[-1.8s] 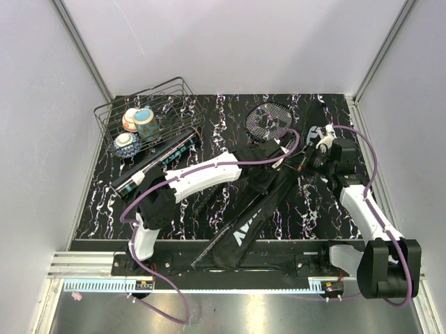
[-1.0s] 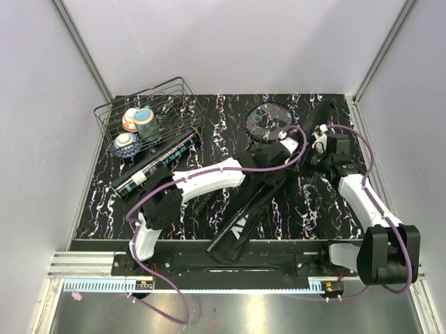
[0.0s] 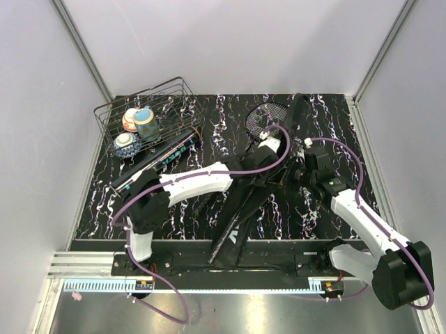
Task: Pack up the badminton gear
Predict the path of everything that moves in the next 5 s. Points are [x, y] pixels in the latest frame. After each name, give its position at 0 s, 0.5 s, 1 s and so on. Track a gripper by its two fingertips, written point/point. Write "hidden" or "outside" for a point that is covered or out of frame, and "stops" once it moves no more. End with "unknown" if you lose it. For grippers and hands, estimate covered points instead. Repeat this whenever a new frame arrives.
left gripper: [258, 183]/[261, 186] [252, 178]/[255, 181] [263, 178]/[267, 180] [261, 178]/[265, 180] [259, 179]/[262, 180] [256, 179]/[261, 180] [256, 178]/[260, 180] [256, 174]/[264, 176] [249, 176]/[258, 179] [241, 183]/[248, 187] [252, 179]/[259, 182]
right gripper: [270, 180]/[270, 183] [269, 182]/[269, 185] [262, 185]/[263, 188] [259, 187]/[259, 190] [256, 190]/[256, 193] [253, 191]/[253, 195] [254, 191]/[254, 194] [254, 194]/[254, 197] [255, 198]/[255, 201] [260, 199]/[260, 202] [278, 190]/[278, 193]

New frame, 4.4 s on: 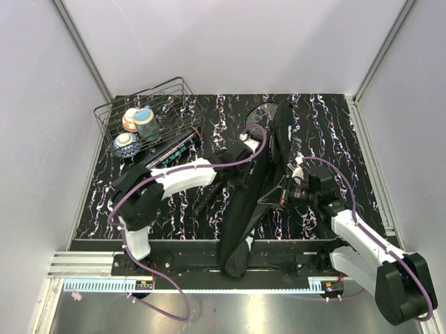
black Crossway racket bag: [259, 186] [267, 187] [275, 187] [283, 187] [286, 185] [288, 185] [289, 184] [289, 181] [287, 177] [288, 172] [288, 167]
black badminton racket: [247, 152] [247, 152] [247, 152] [247, 152] [247, 152] [247, 152] [252, 152] [236, 143] [230, 173] [231, 172] [232, 169]
left gripper: [240, 184]/[247, 187] [250, 180]/[257, 183] [260, 176]/[268, 179] [269, 174]/[277, 176] [237, 168]/[247, 170] [230, 168]/[239, 172] [240, 166]/[244, 169] [218, 163]/[222, 165] [209, 193]/[212, 196] stops
right gripper: [258, 200]/[258, 203] [275, 191]/[276, 194] [293, 182]/[294, 185] [309, 174]/[310, 177] [311, 170]/[313, 173] [310, 165]/[312, 168] [309, 162]/[311, 165] [308, 153]/[309, 157] [308, 145]/[309, 148] [307, 137]/[309, 140] [307, 129]/[308, 133]

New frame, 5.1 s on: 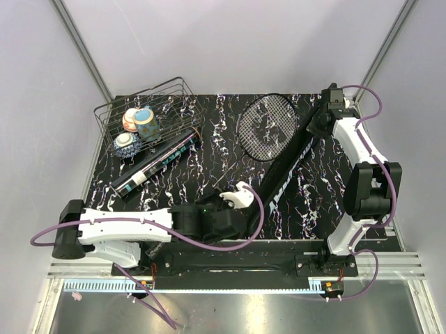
black Crossway racket bag: [289, 166] [289, 166] [288, 168] [286, 168] [282, 171] [280, 175] [279, 171] [273, 169] [272, 174] [266, 174] [265, 176]
black badminton racket: [233, 168] [236, 182] [244, 195] [263, 178] [270, 174] [270, 170] [274, 172] [272, 174] [269, 177] [267, 176] [264, 176]
left gripper: [207, 193]/[210, 196] [215, 197]/[218, 200] [228, 204]/[231, 207] [253, 189]/[257, 192] [260, 187]/[263, 190] [256, 187]/[259, 190] [264, 189]/[268, 192] [255, 200]/[259, 203] [251, 201]/[254, 203] [252, 200]/[256, 202] [250, 196]/[254, 198]
right gripper: [307, 127]/[308, 131] [307, 127]/[308, 130] [309, 130]/[310, 134] [306, 137]/[307, 140] [304, 141]/[306, 144] [304, 143]/[305, 147] [296, 144]/[297, 147] [288, 145]/[289, 148] [284, 159]/[285, 162] [275, 181]/[275, 185] [266, 191]/[266, 194]

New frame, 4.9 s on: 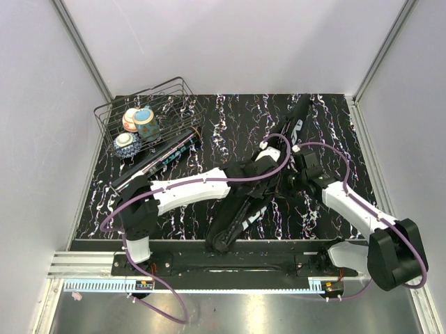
black Crossway racket bag: [263, 177] [273, 174] [273, 176] [270, 181] [270, 181] [270, 181] [262, 172] [258, 180] [258, 181] [256, 179] [248, 186]
left gripper: [251, 196]/[255, 198] [245, 191]/[249, 194] [247, 191]/[252, 192] [241, 178]/[252, 172] [244, 183]/[255, 182] [247, 180]/[256, 179] [251, 179]/[259, 176] [250, 180]/[255, 179] [248, 178]/[253, 177] [245, 177]/[251, 176] [246, 183]/[254, 181]
right gripper: [266, 191]/[266, 194] [266, 191]/[266, 193] [264, 188]/[264, 191] [263, 190]/[263, 193] [263, 190]/[263, 193] [264, 188]/[264, 191] [261, 181]/[262, 184] [257, 178]/[258, 181] [257, 172]/[259, 178] [257, 167]/[263, 175] [260, 162]/[273, 175]

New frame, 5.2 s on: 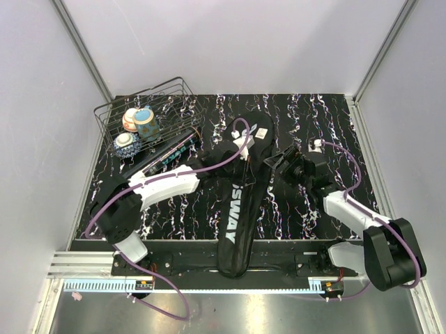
left gripper: [246, 186]/[254, 184] [248, 189]/[255, 188] [257, 197]/[265, 199] [266, 207]/[274, 212] [265, 219]/[273, 222] [254, 216]/[262, 220] [246, 207]/[253, 210] [244, 203]/[251, 206] [248, 207]/[254, 209] [250, 208]/[255, 210] [243, 195]/[248, 197]
right gripper: [264, 161]/[278, 175] [274, 154]/[287, 165] [279, 153]/[291, 164] [285, 153]/[297, 165] [302, 155]/[315, 171] [295, 160]/[309, 173] [279, 157]/[289, 170] [267, 154]/[275, 169] [266, 152]/[274, 165] [270, 148]/[277, 157] [275, 147]/[282, 158]

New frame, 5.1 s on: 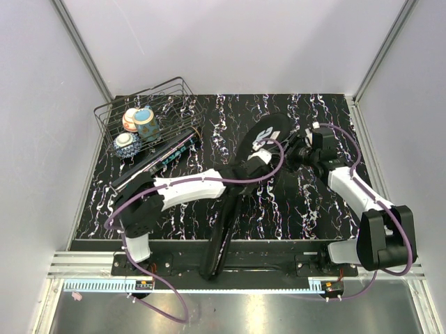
black Crossway racket bag: [243, 189] [238, 191] [233, 194] [233, 195] [233, 196] [233, 196] [233, 196] [233, 196] [233, 195] [230, 195] [226, 196]
left gripper: [242, 193]/[247, 195] [235, 193]/[241, 194] [230, 194]/[237, 195] [230, 194]/[236, 196] [229, 194]/[236, 196] [229, 194]/[236, 196] [229, 194]/[236, 196] [230, 194]/[236, 195] [230, 194]/[240, 196] [241, 182]/[254, 183] [256, 166]/[269, 166]
right gripper: [276, 147]/[283, 158] [280, 151]/[285, 159] [284, 155]/[288, 160] [282, 162]/[285, 166] [280, 165]/[283, 168] [280, 163]/[282, 166] [280, 162]/[282, 165] [272, 166]/[273, 169] [260, 174]/[261, 177] [257, 179]/[258, 181] [257, 180]/[258, 183]

